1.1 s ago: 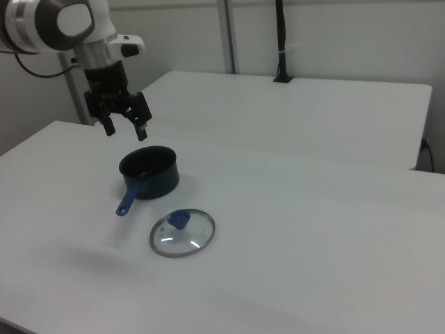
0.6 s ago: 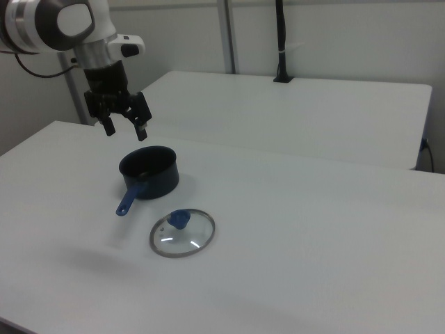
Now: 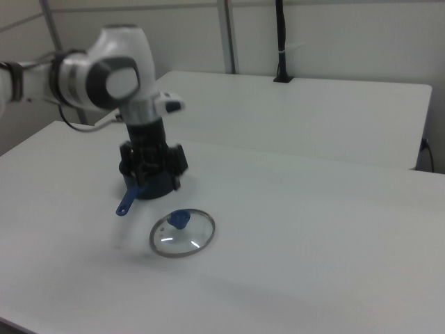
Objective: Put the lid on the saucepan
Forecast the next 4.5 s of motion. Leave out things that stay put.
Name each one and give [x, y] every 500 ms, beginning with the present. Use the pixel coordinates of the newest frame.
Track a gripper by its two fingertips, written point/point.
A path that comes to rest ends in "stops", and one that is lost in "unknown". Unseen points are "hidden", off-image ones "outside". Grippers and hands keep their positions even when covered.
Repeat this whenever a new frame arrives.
glass lid with blue knob: [182, 232] [182, 232] [183, 217] [183, 192] [184, 168] [161, 157] [145, 152] [145, 156] stops
robot gripper: [142, 186]/[177, 189] [157, 210]/[190, 214] [165, 204]/[194, 208] [168, 181]/[192, 184] [171, 157]/[191, 161] [147, 146]/[166, 150] [131, 140]/[151, 144] [132, 139]/[156, 143] [132, 135]/[159, 140] [132, 127]/[162, 132]

